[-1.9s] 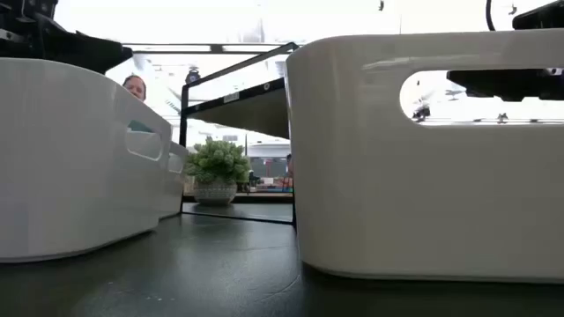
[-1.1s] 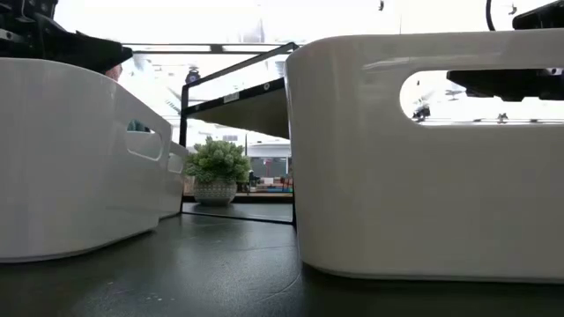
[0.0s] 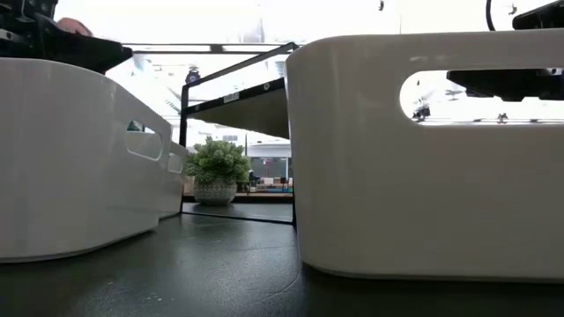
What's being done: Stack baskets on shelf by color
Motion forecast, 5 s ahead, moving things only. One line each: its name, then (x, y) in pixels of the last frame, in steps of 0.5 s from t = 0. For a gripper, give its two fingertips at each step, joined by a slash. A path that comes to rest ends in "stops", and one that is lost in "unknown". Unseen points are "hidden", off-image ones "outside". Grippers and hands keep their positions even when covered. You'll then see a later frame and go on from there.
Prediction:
left gripper: (123, 53)/(131, 53) (123, 53)/(131, 53) (123, 53)/(131, 53) (123, 53)/(131, 53) (123, 53)/(131, 53) (123, 53)/(131, 53) (113, 55)/(121, 54) (96, 58)/(104, 56) (93, 46)/(102, 44) outside outside
right gripper: (448, 76)/(457, 77) (448, 76)/(457, 77) (448, 76)/(457, 77) (448, 76)/(457, 77) (447, 72)/(456, 73) (452, 42)/(460, 44) (466, 29)/(476, 31) (486, 37)/(496, 39) (493, 41)/(504, 42) stops

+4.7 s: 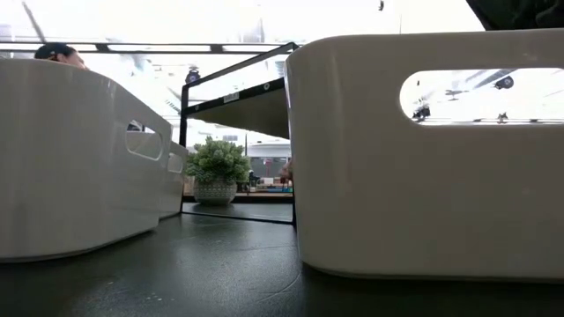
white plastic basket: (69, 158) (69, 158) (69, 158) (69, 158) (69, 158) (69, 158) (69, 158) (69, 158) (72, 158) (69, 125) (103, 87)
left gripper: outside outside outside (100, 41)/(114, 41) (110, 64)/(140, 67) (123, 94)/(172, 101) (126, 113)/(185, 122) (122, 124)/(180, 134) (136, 130)/(159, 135) (113, 91)/(130, 94) outside

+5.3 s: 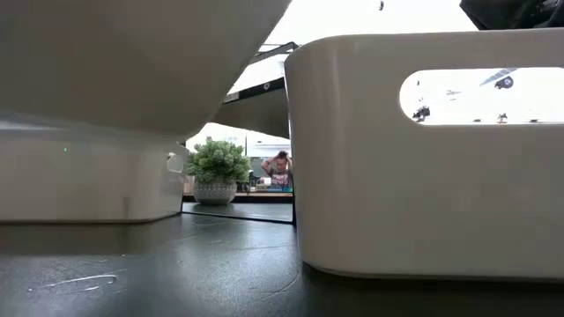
white plastic basket: (122, 55) hidden hidden (282, 37) (282, 48) (286, 53) (286, 59) (287, 66) stops
right gripper: (487, 40)/(498, 41) (487, 40)/(498, 41) (487, 40)/(498, 41) (486, 40)/(497, 41) (485, 40)/(496, 42) (485, 40)/(495, 42) (485, 41)/(495, 42) (485, 41)/(495, 42) (490, 41)/(500, 42) (451, 46)/(461, 47) (401, 53)/(411, 53)

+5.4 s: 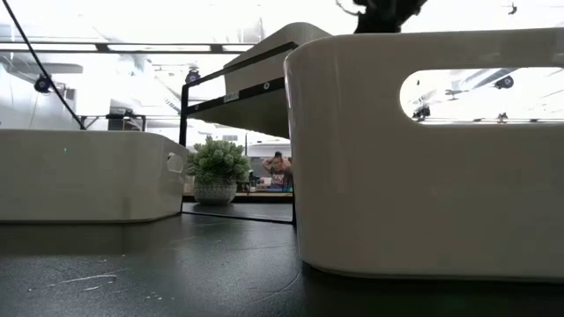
right gripper: (361, 58)/(371, 58) (326, 58)/(335, 58) (303, 60)/(312, 60) (292, 59)/(301, 59) (308, 45)/(317, 47) outside outside (430, 46)/(442, 49) (469, 62)/(480, 63) (476, 66)/(488, 69) (507, 123)/(528, 125)

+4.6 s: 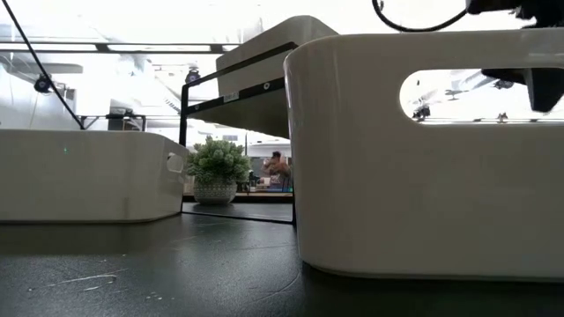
beige plastic basket: (432, 158) (432, 158) (432, 158) (432, 158) (425, 155) stops
right gripper: (478, 67)/(489, 70) (515, 137)/(538, 138) (498, 158)/(538, 160) (480, 135)/(520, 135) outside outside outside outside outside outside outside

